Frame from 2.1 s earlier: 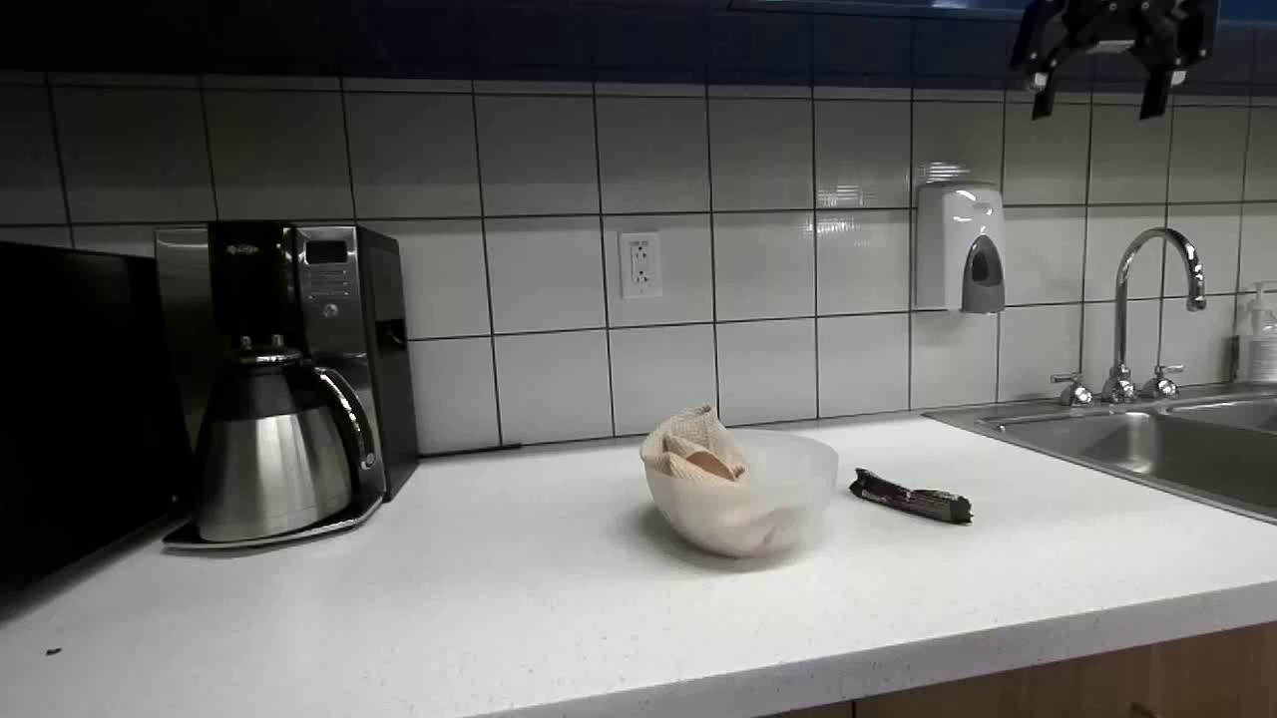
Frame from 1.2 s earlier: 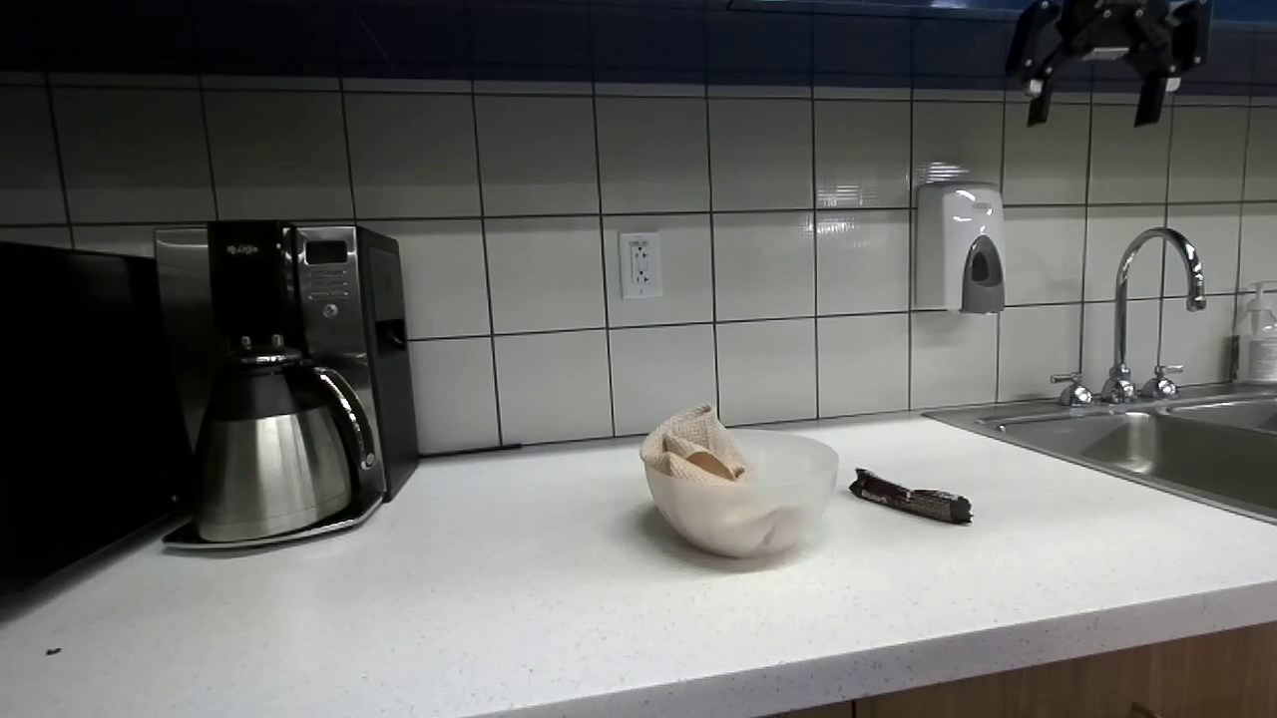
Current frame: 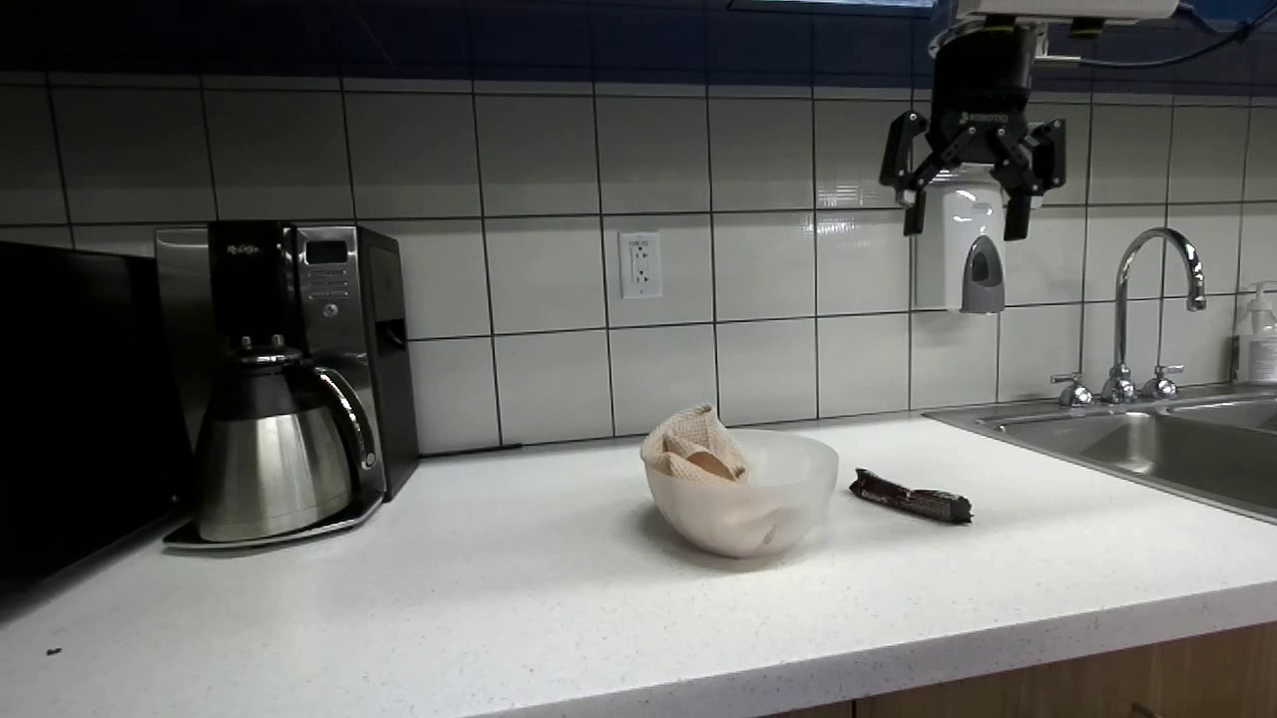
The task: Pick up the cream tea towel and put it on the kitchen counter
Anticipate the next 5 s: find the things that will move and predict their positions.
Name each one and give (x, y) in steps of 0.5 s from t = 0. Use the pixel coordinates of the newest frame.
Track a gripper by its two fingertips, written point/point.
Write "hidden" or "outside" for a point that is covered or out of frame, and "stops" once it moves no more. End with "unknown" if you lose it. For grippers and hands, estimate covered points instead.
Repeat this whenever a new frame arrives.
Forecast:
gripper: (1009, 241)/(918, 237) (960, 300)/(872, 298) (900, 350)/(815, 349) (818, 374)/(740, 370) (754, 391)/(678, 384) (723, 418)/(645, 411) (731, 430)/(652, 425) (743, 458)/(661, 453) (748, 471)/(666, 468) (770, 488)/(687, 486) (784, 484)/(703, 482)

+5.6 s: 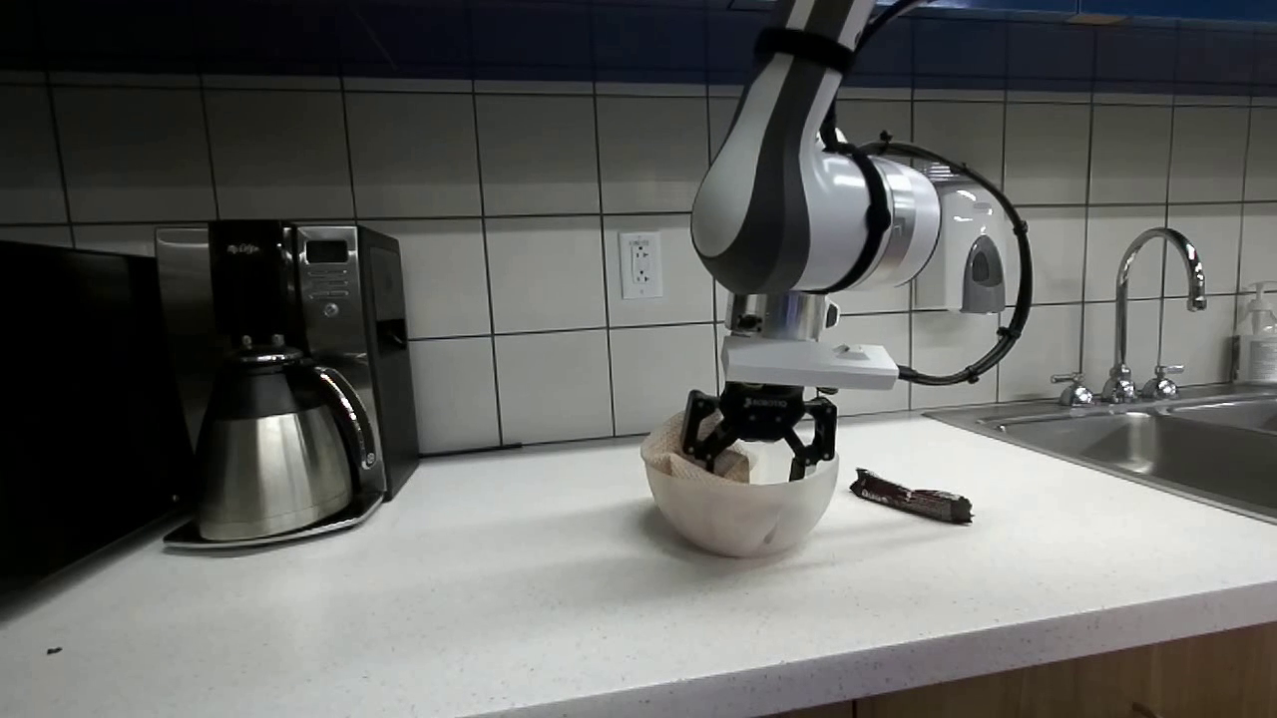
cream tea towel: (714, 487) (716, 486) (717, 485) (720, 477) (724, 455) (735, 425) (758, 386) (777, 352) (814, 311) (860, 281) (919, 289)
gripper: (789, 494)/(709, 493) (764, 501)/(721, 501) (747, 503)/(745, 503) (753, 462)/(751, 462) (750, 363)/(748, 362) (776, 290)/(773, 289) (795, 228)/(793, 228) (803, 179)/(801, 178) (843, 142)/(841, 142) (885, 108)/(883, 107) (940, 117)/(938, 116)

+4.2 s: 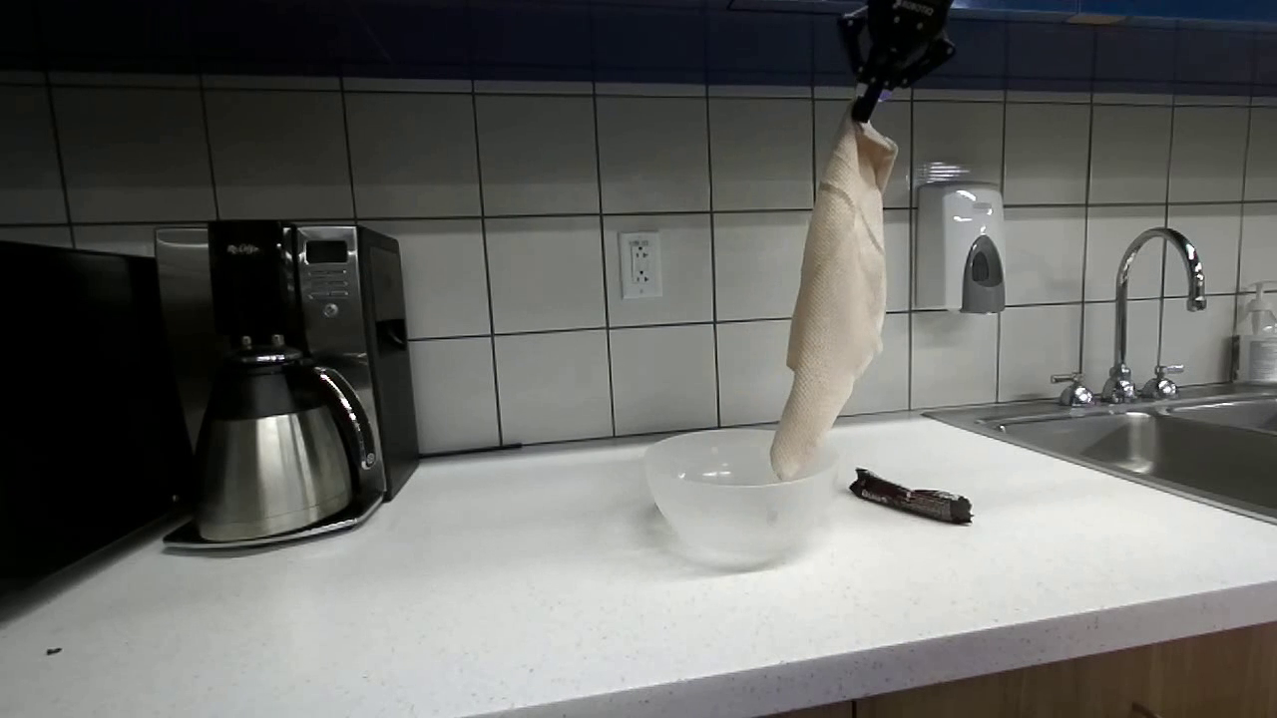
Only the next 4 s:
cream tea towel: (836, 291) (875, 274) (949, 301) (1009, 373) (1067, 430) (1082, 454) (1084, 467) (1090, 479) (1093, 487)
gripper: (860, 122)/(858, 121) (909, 111)/(907, 111) (960, 122)/(958, 122) (1017, 186)/(1015, 187) (1079, 265)/(1076, 265) (1116, 321)/(1114, 321) (1124, 329)/(1083, 333) (1158, 260)/(1049, 267) (1163, 253)/(1049, 260)

